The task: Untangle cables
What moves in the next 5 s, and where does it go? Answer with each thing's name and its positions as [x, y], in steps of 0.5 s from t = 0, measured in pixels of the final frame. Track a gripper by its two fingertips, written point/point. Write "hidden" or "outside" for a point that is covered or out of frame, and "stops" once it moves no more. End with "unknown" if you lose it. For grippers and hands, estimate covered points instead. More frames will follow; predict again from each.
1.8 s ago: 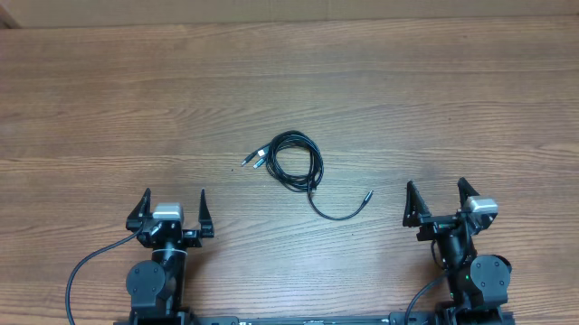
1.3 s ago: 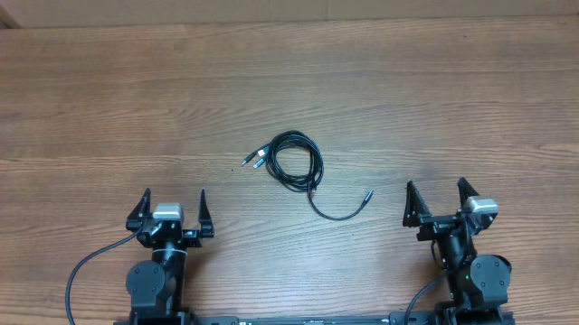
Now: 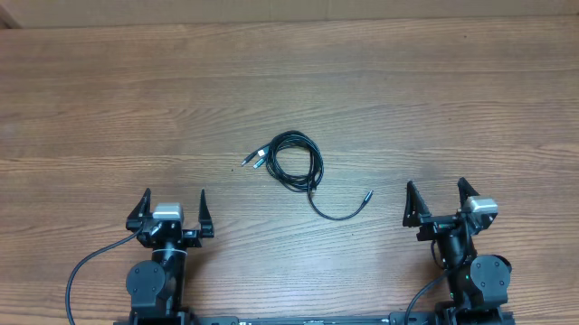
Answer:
robot's right gripper: [413, 185]/[459, 181] [413, 185]/[459, 181] [413, 185]/[459, 181] [413, 185]/[459, 181] [413, 185]/[459, 181] [413, 185]/[459, 181] [413, 185]/[459, 181] [413, 185]/[459, 181] [413, 185]/[459, 181] [413, 184]/[459, 180] [401, 189]/[446, 176]

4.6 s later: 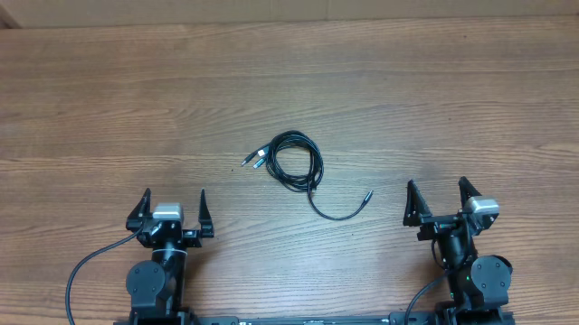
robot's left gripper: [152, 191]/[201, 191] [151, 189]/[201, 190] [159, 176]/[213, 185] [137, 176]/[201, 189] [152, 141]/[213, 166] [204, 126]/[244, 142] [215, 131]/[250, 139] [236, 139]/[236, 139] [243, 149]/[243, 149] [228, 158]/[252, 155] [233, 164]/[259, 160]
robot's right gripper: [413, 184]/[460, 180] [400, 189]/[445, 174] [388, 200]/[430, 175] [398, 204]/[443, 175] [407, 199]/[455, 169] [383, 154]/[420, 145] [359, 146]/[388, 145] [371, 142]/[371, 142] [353, 142]/[381, 153] [343, 136]/[372, 154] [338, 141]/[368, 160]

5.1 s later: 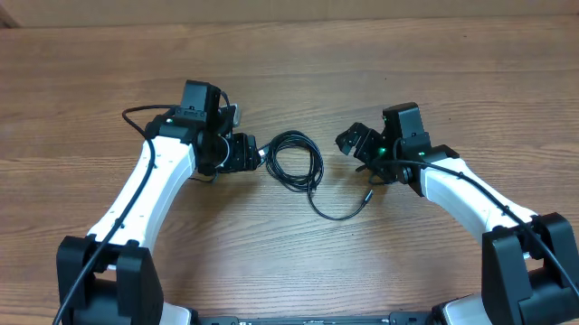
robot's left gripper: [233, 164]/[259, 160] [239, 162]/[268, 158] [242, 158]/[278, 155] [237, 161]/[273, 158] [240, 176]/[272, 173] [244, 175]/[270, 173] [245, 174]/[269, 172] [260, 173]/[260, 173] [254, 174]/[262, 173] stops

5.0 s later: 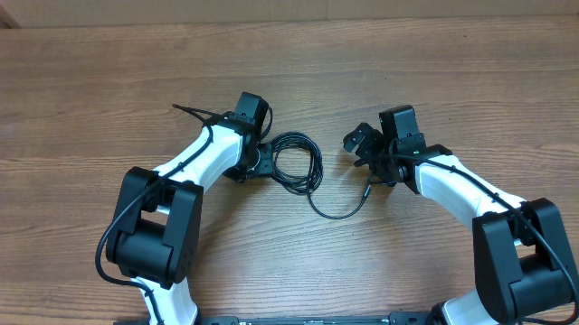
coiled black cable bundle: [298, 167] [299, 167] [299, 167] [295, 169] [271, 183] [269, 183] [269, 183] [267, 183] [258, 180] [269, 179] [275, 181]
robot's left gripper: [250, 173]/[266, 172] [252, 173]/[265, 172] [253, 150]/[273, 149] [263, 170]/[273, 170] [242, 165]/[242, 165] [242, 164]/[243, 164] [242, 164]/[244, 164] [242, 164]/[245, 165] [224, 163]/[228, 164] [218, 164]/[249, 168] [220, 130]/[262, 133]

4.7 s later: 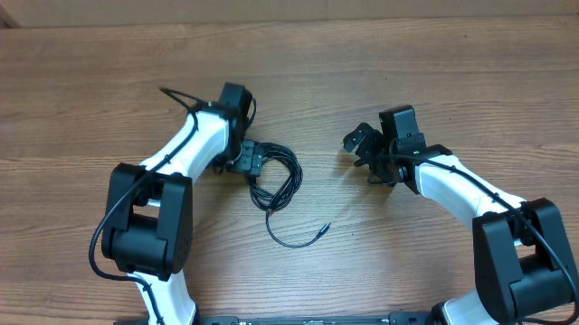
robot's left gripper: [212, 166]/[252, 170] [234, 138]/[274, 138] [249, 153]/[274, 151] [261, 164]/[265, 164] [240, 146]/[258, 147] [265, 158]/[283, 154] [272, 160]/[284, 158] [268, 157]/[288, 152] stops
robot's right gripper: [347, 141]/[376, 165] [347, 142]/[376, 165] [347, 142]/[376, 165] [362, 153]/[362, 153] [360, 151]/[365, 155] stops

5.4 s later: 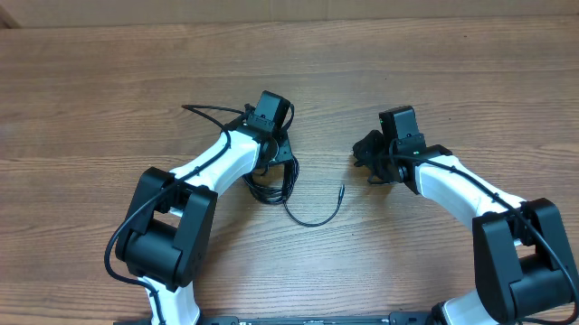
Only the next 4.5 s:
coiled black cable bundle: [274, 178] [276, 182] [278, 184] [272, 186] [263, 175] [262, 172] [261, 169] [262, 169] [265, 174] [257, 194]
robot's left gripper: [269, 155]/[279, 152] [277, 165]/[277, 165] [284, 187]/[286, 187] [258, 191]/[264, 192] [245, 151]/[250, 151] [250, 136]/[251, 136] [265, 142]/[279, 143] [271, 152]/[299, 153] [281, 167]/[293, 168] [280, 189]/[285, 190]

